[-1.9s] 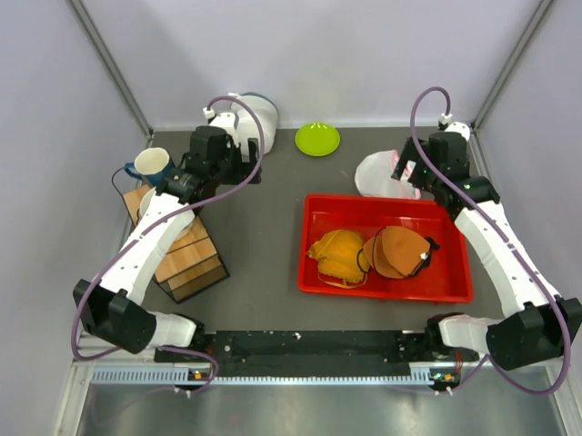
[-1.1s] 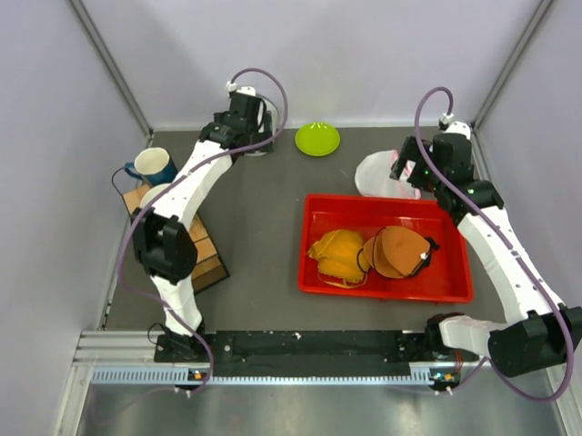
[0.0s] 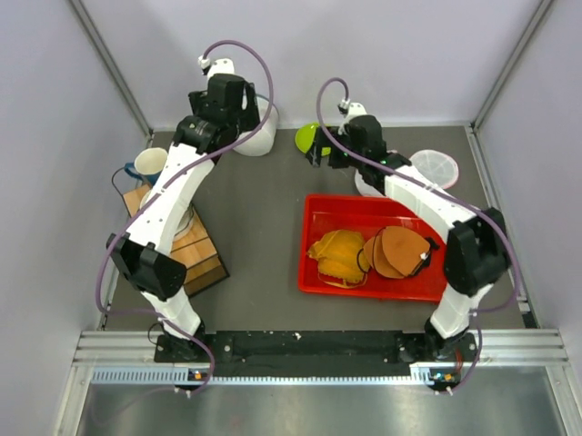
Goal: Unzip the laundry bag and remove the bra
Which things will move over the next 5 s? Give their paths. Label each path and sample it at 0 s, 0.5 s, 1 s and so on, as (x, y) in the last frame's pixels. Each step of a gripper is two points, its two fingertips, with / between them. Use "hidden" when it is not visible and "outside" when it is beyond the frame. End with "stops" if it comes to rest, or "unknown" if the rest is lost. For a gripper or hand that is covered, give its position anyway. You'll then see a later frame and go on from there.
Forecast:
white mesh laundry bag with grey zipper: (254, 124) (254, 124) (254, 124) (254, 124) (253, 124) (263, 140) (275, 184) (273, 192) (270, 195) (300, 168) (313, 164)
robot's left gripper: (213, 123)/(248, 117) (198, 138)/(236, 130) (207, 147)/(243, 142) (209, 151)/(246, 146) (209, 155)/(245, 150) (207, 153)/(243, 148) (227, 149)/(260, 144) (229, 151)/(261, 146) (230, 154)/(262, 149) (222, 153)/(256, 148) (216, 152)/(249, 146)
robot's right gripper: (306, 155)/(333, 153) (272, 133)/(297, 126) (261, 131)/(284, 125) (256, 127)/(270, 123) (260, 127)/(260, 126) (267, 139)/(267, 139) (278, 166)/(286, 162) (300, 151)/(317, 148) (284, 192)/(297, 188) (291, 163)/(291, 163) (281, 175)/(300, 162)

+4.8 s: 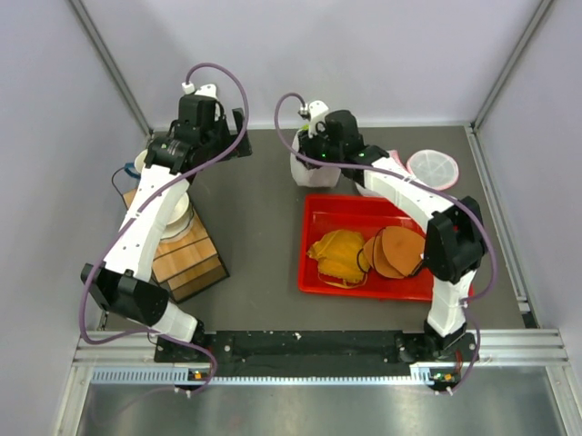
white mesh laundry bag with grey zipper: (315, 160) (311, 172) (311, 172) (296, 175) (315, 167) (315, 166) (304, 167) stops
robot's left gripper: (216, 152)/(250, 146) (217, 153)/(250, 146) (223, 159)/(256, 153) (226, 159)/(258, 152) (206, 159)/(237, 148) (206, 160)/(237, 150) (225, 161)/(255, 153) (274, 187)/(302, 175) (282, 182)/(306, 165) (278, 180)/(301, 161) (298, 169)/(307, 161)
robot's right gripper: (296, 157)/(302, 154) (309, 163)/(336, 156) (330, 161)/(344, 162) (311, 147)/(311, 147) (322, 149)/(322, 149) (315, 138)/(323, 134) (306, 146)/(330, 139) (361, 158)/(386, 161) (371, 161)/(397, 164) (369, 165)/(394, 168) (362, 169)/(385, 171)

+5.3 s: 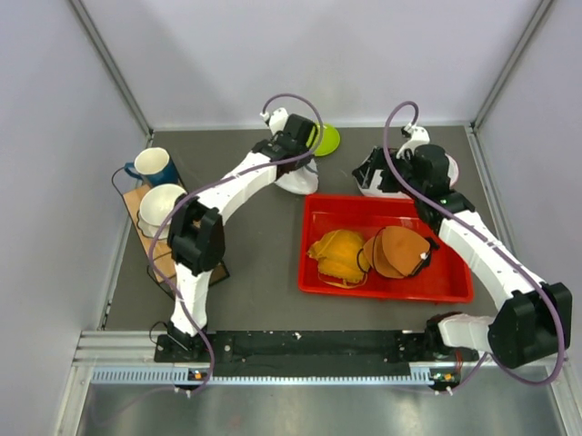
white mesh laundry bag with grey zipper: (296, 166) (297, 141) (304, 157) (298, 153) (266, 180) (276, 175) (281, 174) (288, 171) stops
robot's left gripper: (303, 158)/(303, 158) (296, 136)/(296, 136) (304, 154)/(304, 154) (289, 141)/(298, 141) (243, 169)/(267, 157) (259, 178)/(281, 163) (266, 189)/(285, 172) (276, 177)/(277, 176) (280, 162)/(280, 161) (285, 162)/(285, 162) (285, 162)/(285, 162)
robot's right gripper: (354, 171)/(380, 172) (340, 151)/(356, 153) (329, 145)/(335, 146) (328, 138)/(328, 138) (295, 167)/(295, 167) (304, 163)/(304, 163) (308, 162)/(308, 162) (312, 164)/(312, 164) (310, 175)/(320, 181) (325, 157)/(342, 159) (309, 188)/(318, 187)

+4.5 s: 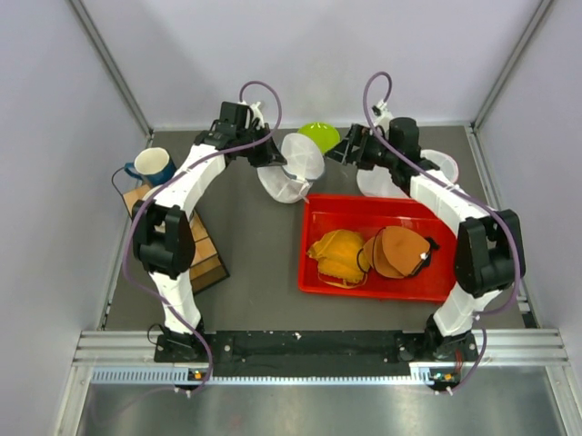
robot's left gripper: (285, 162)/(285, 162) (285, 162)/(285, 162) (286, 162)/(286, 162) (286, 162)/(286, 162) (283, 161)/(283, 161) (282, 161)/(282, 161) (282, 159)/(282, 159) (283, 160)/(283, 160) (283, 160)/(283, 160) (280, 163)/(280, 163) (271, 165)/(290, 155)
robot's right gripper: (325, 155)/(342, 158) (310, 188)/(318, 186) (304, 191)/(309, 191) (305, 187)/(305, 187) (317, 194)/(317, 194) (306, 185)/(313, 185) (296, 182)/(301, 182) (297, 185)/(301, 185) (300, 186)/(300, 186) (306, 193)/(306, 193) (299, 193)/(299, 193)

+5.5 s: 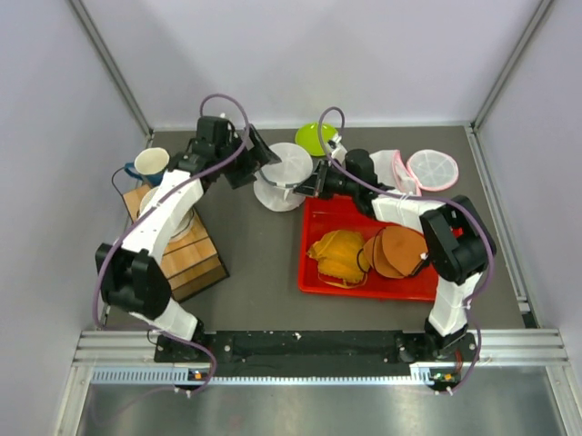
white mesh laundry bag with grey zipper: (283, 176) (284, 175) (285, 175) (286, 175) (281, 177) (278, 179) (278, 179) (282, 177) (289, 174) (307, 171) (314, 171)
robot's left gripper: (257, 178)/(280, 160) (263, 191)/(284, 171) (274, 172)/(274, 172) (273, 155)/(275, 154) (252, 155)/(276, 138) (259, 190)/(282, 172) (267, 194)/(287, 175) (273, 197)/(293, 176) (282, 181)/(283, 181) (287, 164)/(287, 164) (263, 161)/(288, 146)
robot's right gripper: (294, 190)/(294, 190) (293, 187)/(293, 187) (297, 188)/(297, 188) (311, 187)/(311, 187) (297, 184)/(297, 184) (296, 183)/(296, 183) (297, 184)/(297, 184) (297, 182)/(297, 182) (304, 192)/(304, 192) (319, 189)/(319, 189) (303, 184)/(303, 184)

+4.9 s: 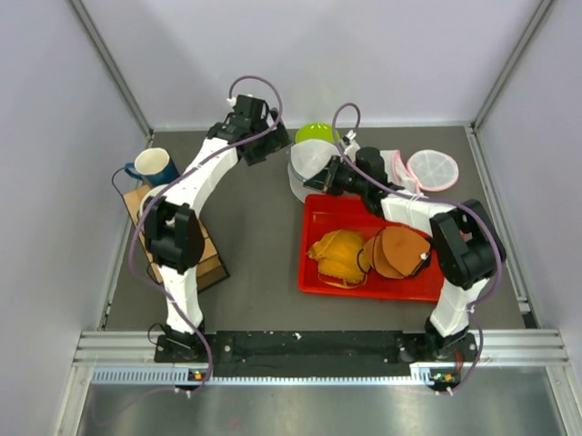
white mesh laundry bag with grey zipper: (314, 171) (313, 171) (311, 170) (297, 172) (295, 180) (294, 180) (301, 169) (307, 173) stops
robot's left gripper: (266, 158)/(292, 144) (279, 179)/(298, 165) (289, 170)/(289, 169) (272, 152)/(290, 140) (265, 179)/(286, 162) (288, 174)/(288, 174) (281, 152)/(288, 147) (270, 172)/(294, 158) (300, 174)/(301, 173) (294, 166)/(294, 166) (288, 163)/(288, 163)
robot's right gripper: (304, 184)/(304, 184) (302, 183)/(302, 183) (317, 188)/(317, 188) (315, 182)/(315, 182) (307, 183)/(307, 183) (312, 186)/(312, 186) (319, 183)/(319, 183) (312, 182)/(312, 182) (314, 185)/(314, 185) (337, 185)/(337, 185) (339, 181)/(339, 181)

